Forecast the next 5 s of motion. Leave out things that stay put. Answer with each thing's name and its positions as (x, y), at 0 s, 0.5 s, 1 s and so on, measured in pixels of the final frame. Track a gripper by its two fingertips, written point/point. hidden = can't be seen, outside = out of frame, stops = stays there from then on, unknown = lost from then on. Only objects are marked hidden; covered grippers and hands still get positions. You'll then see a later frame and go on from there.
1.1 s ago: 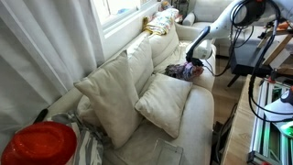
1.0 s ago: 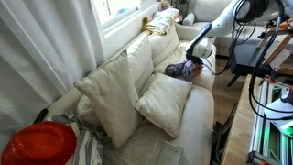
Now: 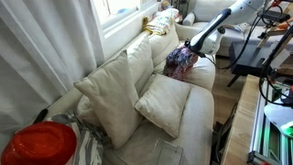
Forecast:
pink fringed scarf: (180, 62) (180, 55) (180, 45) (178, 35) (174, 37) (169, 51) (171, 65) (174, 73) (177, 77) (179, 81) (181, 84)
gripper: (186, 49)/(184, 48) (184, 34)/(182, 33) (185, 11)/(183, 10) outside (180, 1)/outside (175, 18)/(174, 15) (176, 40)/(175, 38) (179, 55)/(177, 53) (182, 66)/(179, 65) (188, 73)/(182, 73) (194, 71)/(184, 73)

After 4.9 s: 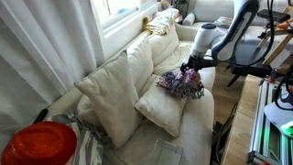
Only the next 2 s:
pink fringed scarf: (181, 83) (183, 86) (190, 94) stops
gripper: (194, 73)/(183, 75) (196, 64)/(186, 67) (196, 56)/(188, 58) (197, 44)/(189, 47) (197, 42)/(189, 44)

